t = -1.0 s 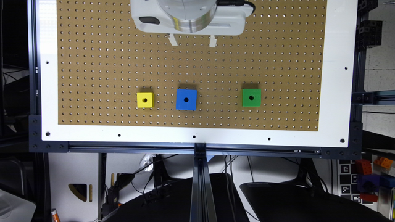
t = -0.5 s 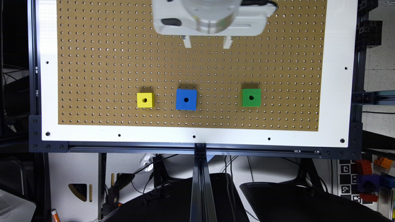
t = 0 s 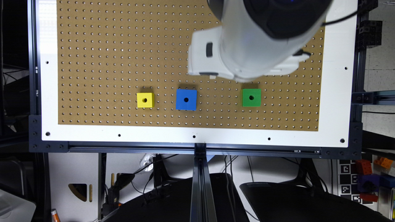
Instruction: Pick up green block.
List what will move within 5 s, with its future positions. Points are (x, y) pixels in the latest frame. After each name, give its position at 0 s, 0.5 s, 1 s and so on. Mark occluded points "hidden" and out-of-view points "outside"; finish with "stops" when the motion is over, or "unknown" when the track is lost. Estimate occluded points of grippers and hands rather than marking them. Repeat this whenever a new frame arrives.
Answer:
gripper: (231, 75) (239, 79) (260, 83) (256, 86) (255, 92) (254, 94) (252, 96) (253, 97) (254, 99) (252, 100) (251, 100)

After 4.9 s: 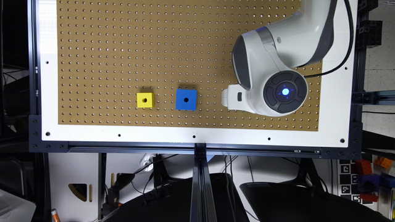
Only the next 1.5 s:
gripper: (251, 100) (252, 101) (256, 100) (259, 99)

